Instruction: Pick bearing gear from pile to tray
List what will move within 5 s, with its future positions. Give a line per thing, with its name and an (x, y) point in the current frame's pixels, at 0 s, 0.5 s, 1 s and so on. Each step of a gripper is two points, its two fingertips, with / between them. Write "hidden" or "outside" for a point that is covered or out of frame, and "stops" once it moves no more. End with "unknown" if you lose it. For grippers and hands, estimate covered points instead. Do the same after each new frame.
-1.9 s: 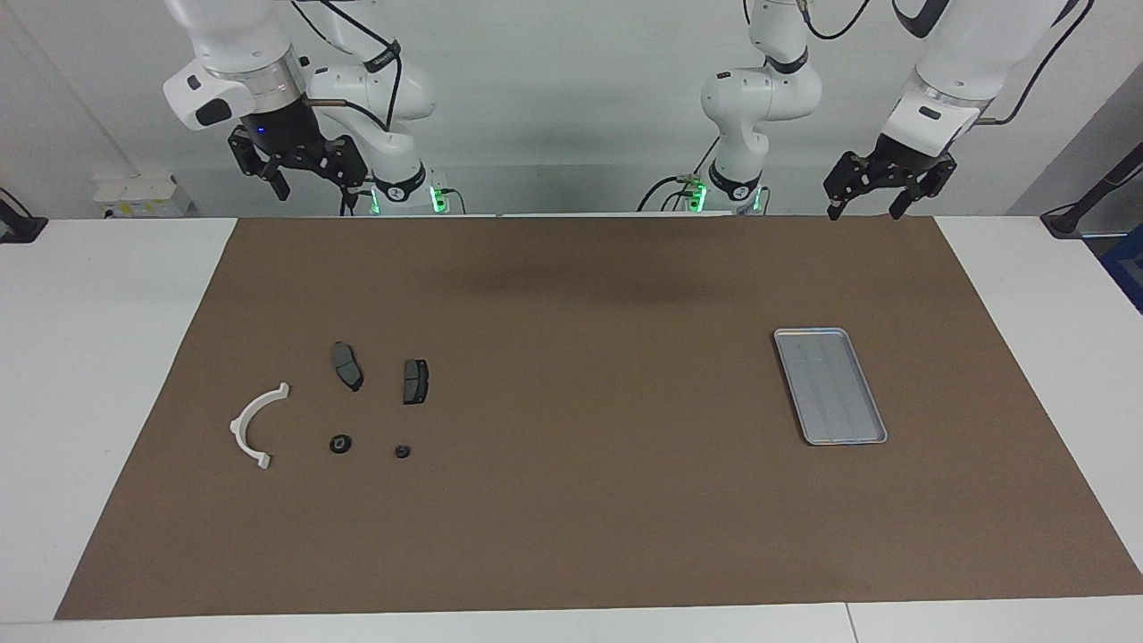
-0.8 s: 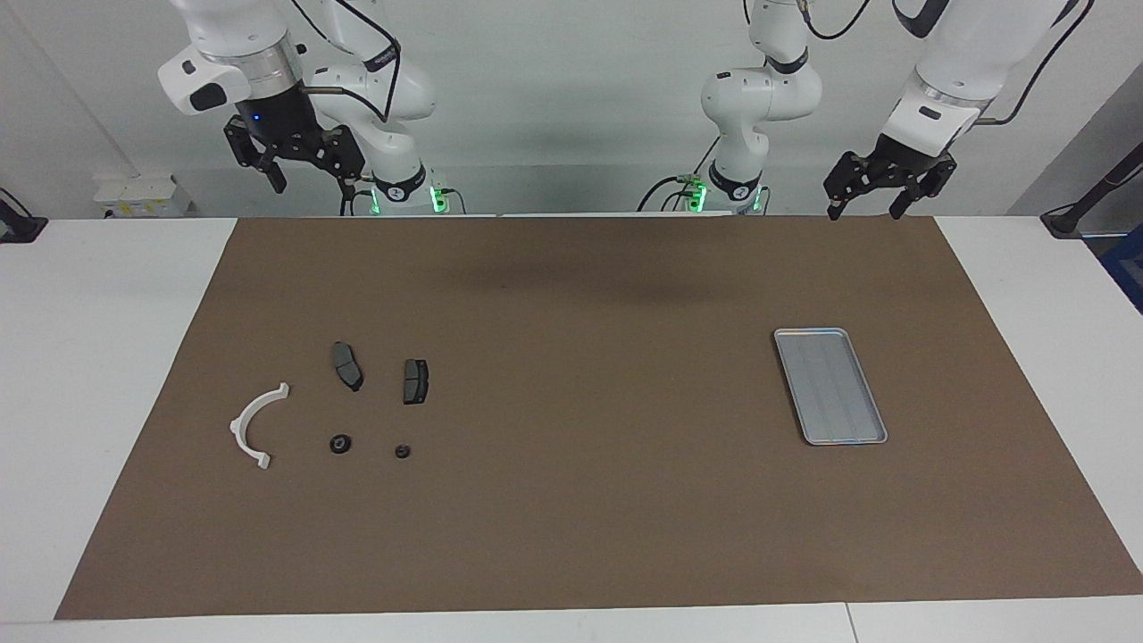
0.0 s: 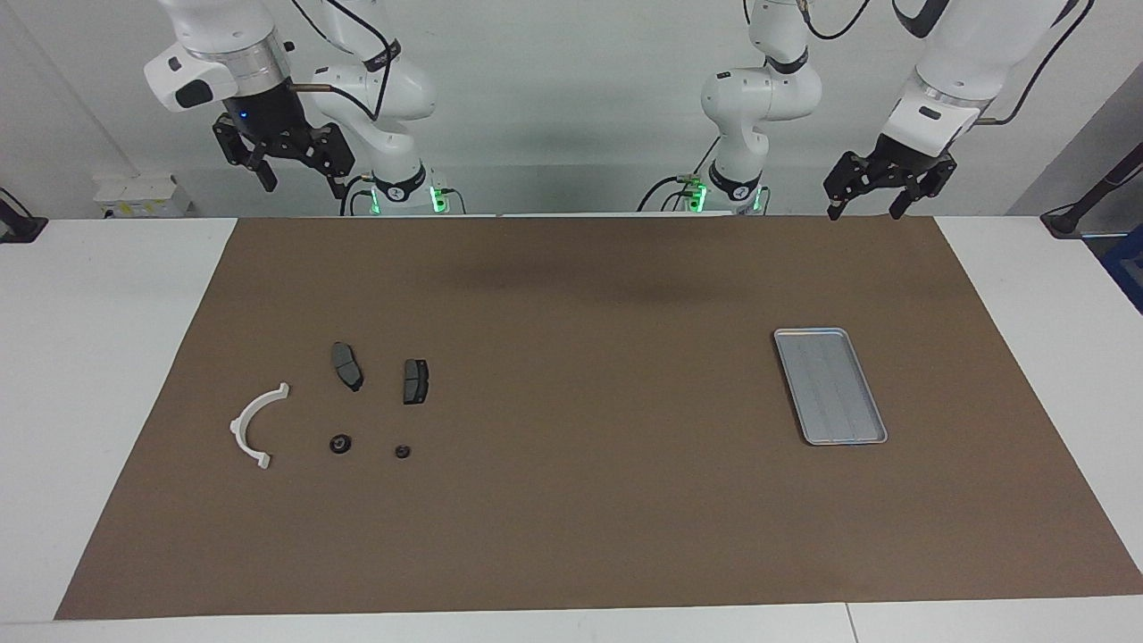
small black bearing gear: (402, 452) (402, 452) (402, 452) (402, 452) (402, 452) (402, 452) (402, 452) (402, 452) (402, 452) (402, 452) (406, 428)
robot's right gripper: (274, 187)/(338, 194) (274, 188)/(337, 194) (276, 199)/(339, 205) (314, 299)/(371, 303) (360, 394)/(409, 399) (360, 434)/(406, 441) (374, 450)/(417, 464) (380, 452)/(413, 466) (388, 453)/(410, 464) (396, 455)/(408, 460) (394, 430)/(407, 435)

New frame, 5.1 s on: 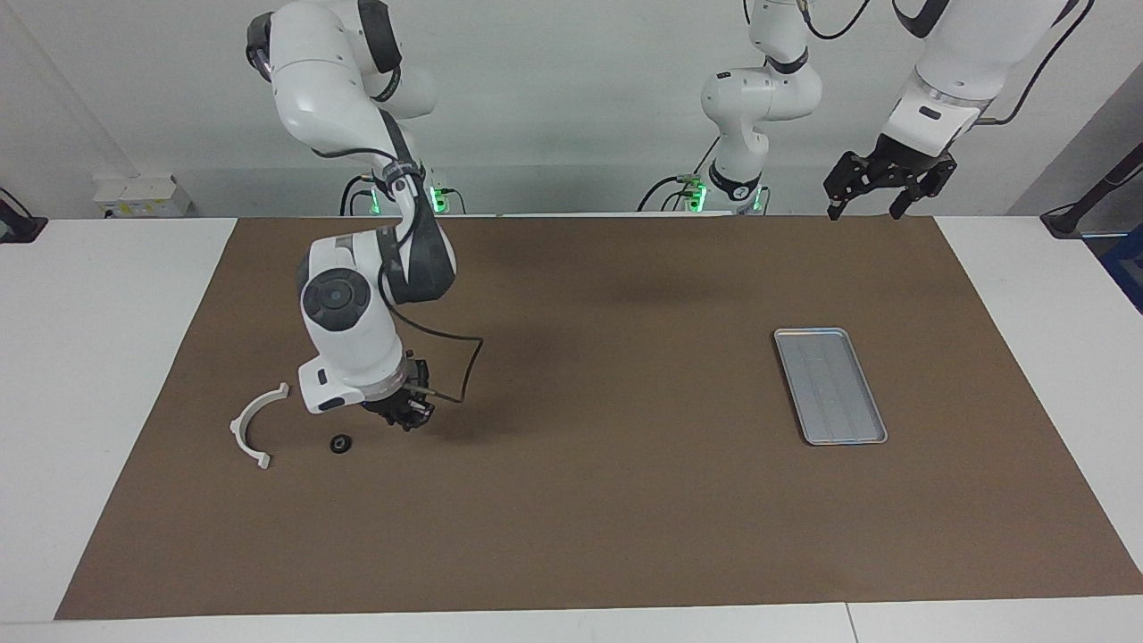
small black bearing gear: (407, 423) (484, 382) (573, 361) (624, 370) stops
robot's left gripper: (836, 215)/(894, 213) (836, 215)/(894, 213) (836, 215)/(894, 213) (834, 213)/(892, 210) (832, 212)/(889, 209) (821, 222)/(876, 218) (704, 293)/(755, 281) (629, 359)/(674, 344) (611, 371)/(654, 356) stops
robot's right gripper: (394, 422)/(407, 427) (477, 374)/(490, 379) (570, 353)/(581, 359) (623, 369)/(634, 375) (621, 375)/(632, 381) (583, 367)/(617, 391) (435, 371)/(488, 387) (310, 406)/(362, 421) (301, 428)/(348, 448) (311, 428)/(354, 450) (323, 431)/(353, 447)

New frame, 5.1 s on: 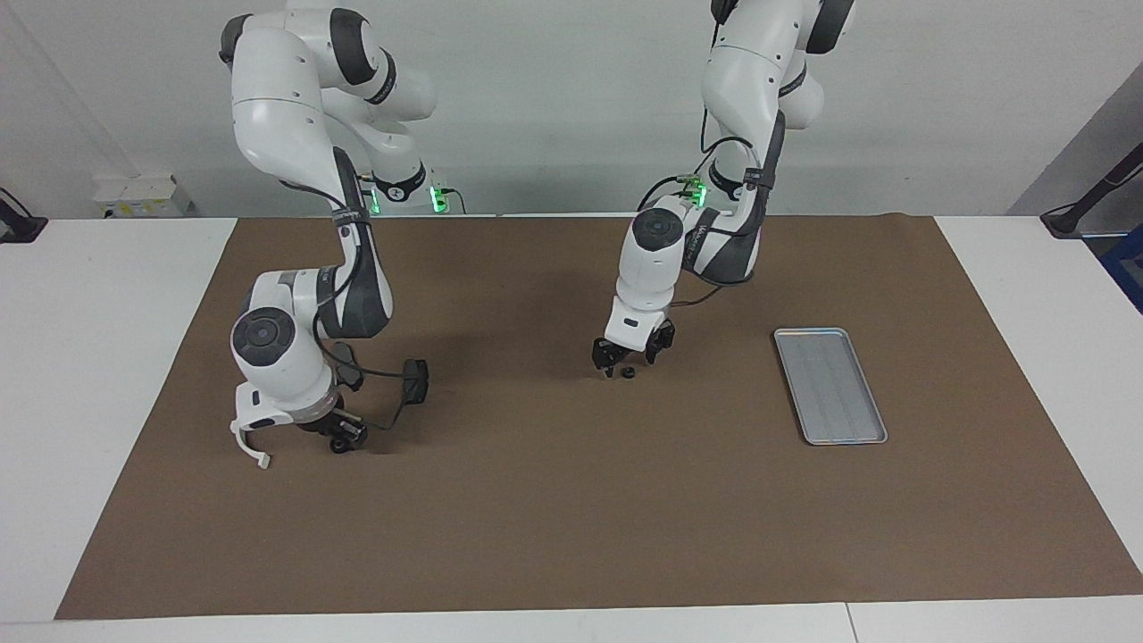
small black bearing gear: (627, 372) (627, 372) (630, 378) (728, 370) (864, 351) (839, 359) (831, 361) stops
large black bearing gear: (339, 443) (338, 443) (334, 438) (365, 393) (520, 330) (616, 321) (619, 344) (621, 367) stops
robot's left gripper: (610, 374)/(648, 361) (616, 378)/(647, 368) (630, 383)/(641, 380) (755, 363)/(769, 360) (862, 354)/(874, 353) (838, 360)/(850, 359) (827, 363)/(838, 363) (823, 367)/(835, 367) (835, 350)/(880, 349) (724, 350)/(773, 339) (607, 339)/(653, 327)
robot's right gripper: (324, 432)/(352, 446) (329, 438)/(344, 446) (326, 431)/(342, 439) (350, 381)/(369, 388) (523, 317)/(539, 328) (612, 315)/(627, 325) (626, 355)/(639, 365) (618, 363)/(631, 373) (587, 363)/(619, 392) (507, 364)/(549, 391) (389, 382)/(446, 390)

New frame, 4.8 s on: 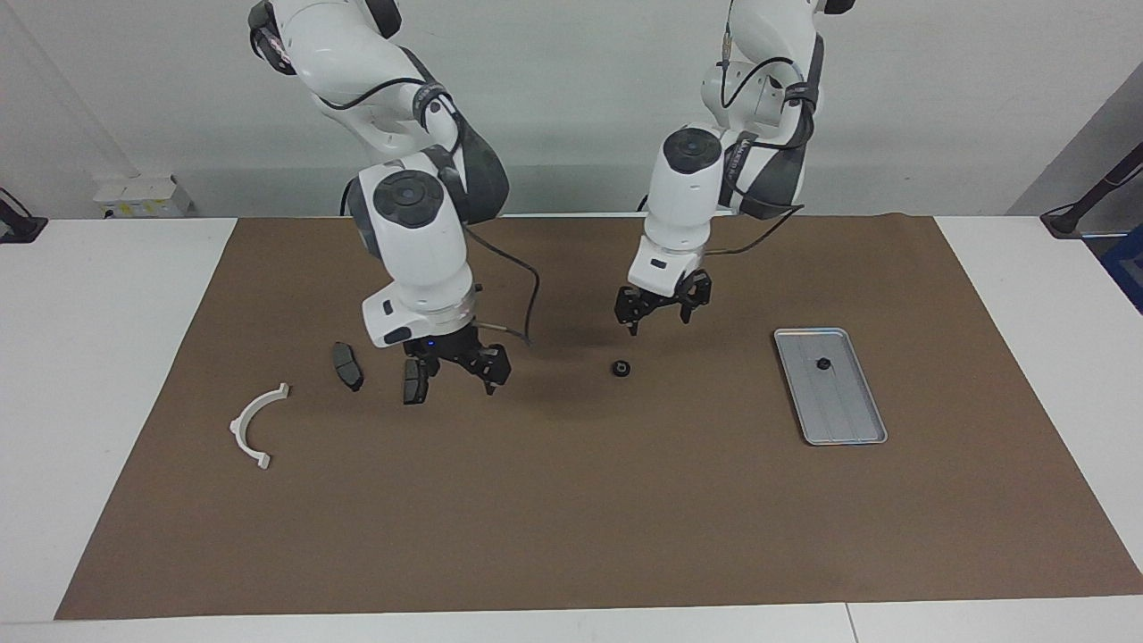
large black bearing gear: (620, 368) (620, 368) (620, 368) (622, 368) (638, 371) (798, 348) (855, 373) (843, 399) stops
robot's left gripper: (630, 333)/(678, 321) (597, 361)/(641, 350) (602, 369)/(645, 357) (606, 370)/(643, 359) (623, 373)/(639, 368) (794, 344)/(814, 342) (860, 372)/(879, 372) (840, 399)/(857, 399) (832, 400)/(849, 400) (823, 394)/(863, 394) (898, 319)/(954, 310)
robot's right gripper: (430, 375)/(483, 390) (344, 385)/(404, 387) (298, 376)/(360, 376) (258, 307)/(323, 306) (252, 225)/(319, 224) (254, 230)/(320, 229) stops

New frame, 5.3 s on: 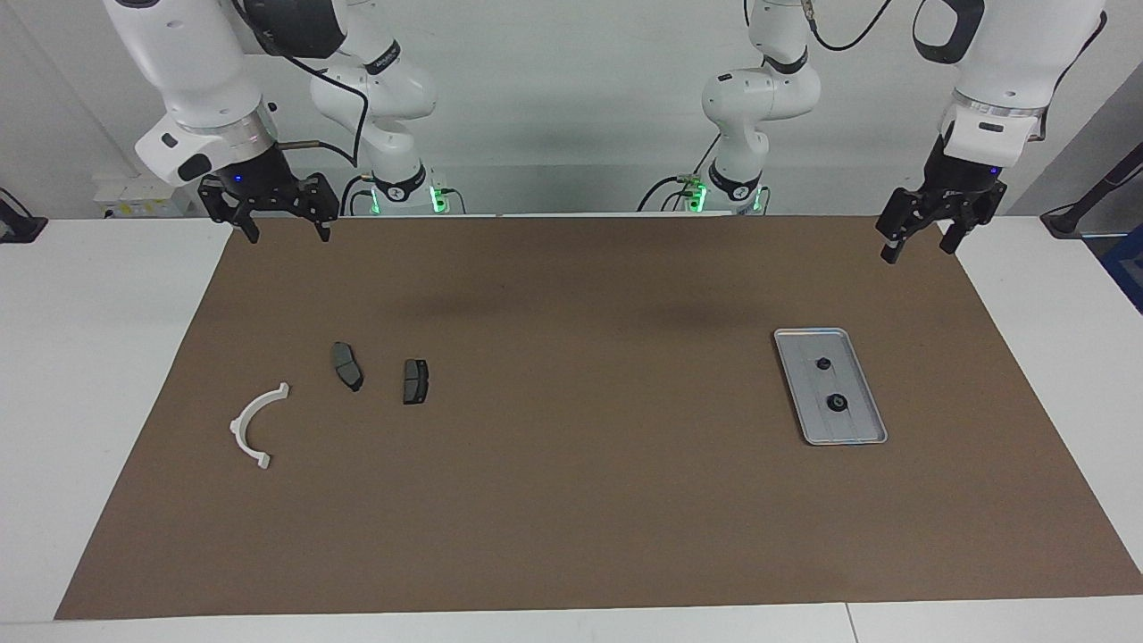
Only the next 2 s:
robot's left gripper: (893, 260)/(948, 250) (861, 240)/(916, 231) (864, 238)/(918, 229) (852, 235)/(907, 228) (851, 229)/(907, 222)

